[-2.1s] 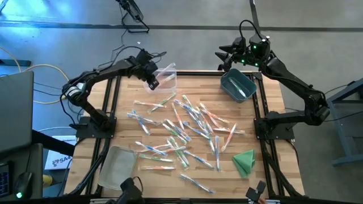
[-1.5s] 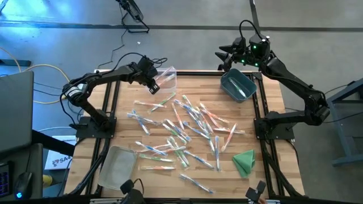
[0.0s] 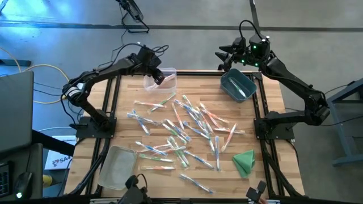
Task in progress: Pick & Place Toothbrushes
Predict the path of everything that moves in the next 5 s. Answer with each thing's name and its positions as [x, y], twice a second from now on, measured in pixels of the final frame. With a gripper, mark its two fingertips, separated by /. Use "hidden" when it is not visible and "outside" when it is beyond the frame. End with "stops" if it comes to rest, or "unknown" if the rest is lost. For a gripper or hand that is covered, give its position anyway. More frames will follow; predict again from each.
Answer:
robot's left gripper: [162, 72]/[162, 73] [164, 72]/[164, 72] [160, 69]/[160, 69] [153, 70]/[153, 70] [144, 76]/[144, 76] [144, 77]/[144, 77] [145, 77]/[145, 77] [146, 80]/[146, 80] [145, 94]/[145, 94] [145, 93]/[145, 97] [146, 95]/[146, 99]

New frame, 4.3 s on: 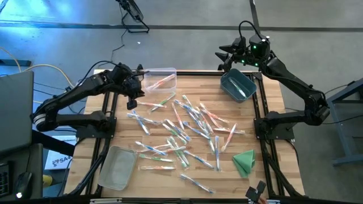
robot's left gripper: [144, 93]/[144, 96] [146, 94]/[146, 99] [144, 97]/[144, 101] [144, 101]/[144, 105] [146, 108]/[145, 112] [146, 113]/[145, 117] [148, 116]/[147, 120] [148, 117]/[147, 121] [145, 119]/[144, 122] [145, 120]/[145, 121] [152, 116]/[152, 117]

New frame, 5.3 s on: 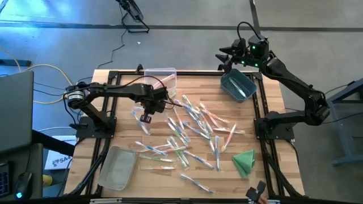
wrapped blue toothbrush: [151, 110] [154, 103] [155, 103] [147, 129] [137, 149] [128, 163] [124, 164] [121, 165] [118, 165] hidden hidden
robot's left gripper: [154, 111]/[154, 111] [160, 99]/[160, 99] [158, 100]/[159, 101] [152, 125]/[152, 125] [136, 144]/[137, 144] [129, 152]/[130, 152] [125, 155]/[125, 155] [119, 160]/[120, 160] [116, 161]/[119, 161] [116, 161]/[121, 162] [117, 159]/[122, 160]

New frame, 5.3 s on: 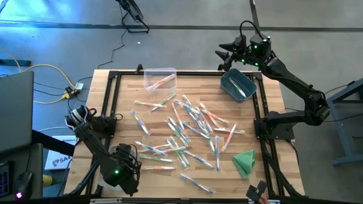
robot's left gripper: [120, 158]/[125, 159] [132, 149]/[137, 151] [140, 139]/[144, 142] [146, 130]/[150, 133] [148, 119]/[152, 123] [150, 114]/[151, 115] [151, 111]/[151, 111] [153, 108]/[153, 108] [157, 103]/[157, 103] [166, 95]/[166, 95] [168, 89]/[168, 89]

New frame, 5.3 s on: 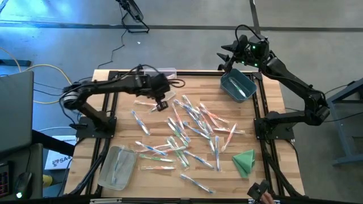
wrapped orange toothbrush: [210, 116] [210, 116] [210, 116] [210, 116] [210, 116] [210, 116] [211, 116] [212, 115] [213, 113] [209, 102] [202, 87]
robot's left gripper: [164, 95]/[164, 95] [150, 85]/[150, 85] [136, 77]/[136, 77] [134, 75]/[134, 75] [134, 75]/[134, 75] [134, 75]/[134, 75] [134, 75]/[134, 75] [134, 75]/[134, 75] [134, 75]/[134, 75] [133, 76]/[133, 76] [137, 74]/[137, 74]
robot's right gripper: [217, 54]/[221, 48] [214, 56]/[218, 50] [210, 74]/[212, 69] [204, 91]/[208, 87] [202, 105]/[205, 102] [200, 107]/[204, 103] [201, 106]/[204, 103] [202, 106]/[203, 104] [203, 105]/[203, 105] [200, 95]/[200, 95] [195, 74]/[195, 74]

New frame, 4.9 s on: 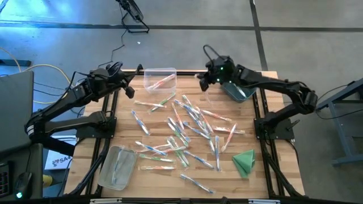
wrapped orange toothbrush: [204, 89] [198, 82] [195, 76] [187, 73] [182, 72] [180, 73] stops
robot's left gripper: [135, 74]/[135, 74] [147, 74]/[147, 74] [154, 73]/[154, 73] [156, 72]/[156, 72] [160, 73]/[160, 76] [162, 76]/[163, 79] [164, 77]/[166, 82] [176, 75]/[177, 81] [181, 76]/[182, 82] [181, 79]/[182, 81] [182, 80]/[182, 80]
robot's right gripper: [197, 76]/[197, 76] [193, 68]/[193, 68] [191, 65]/[191, 65] [185, 60]/[185, 60] [182, 59]/[182, 58] [180, 61]/[180, 61] stops

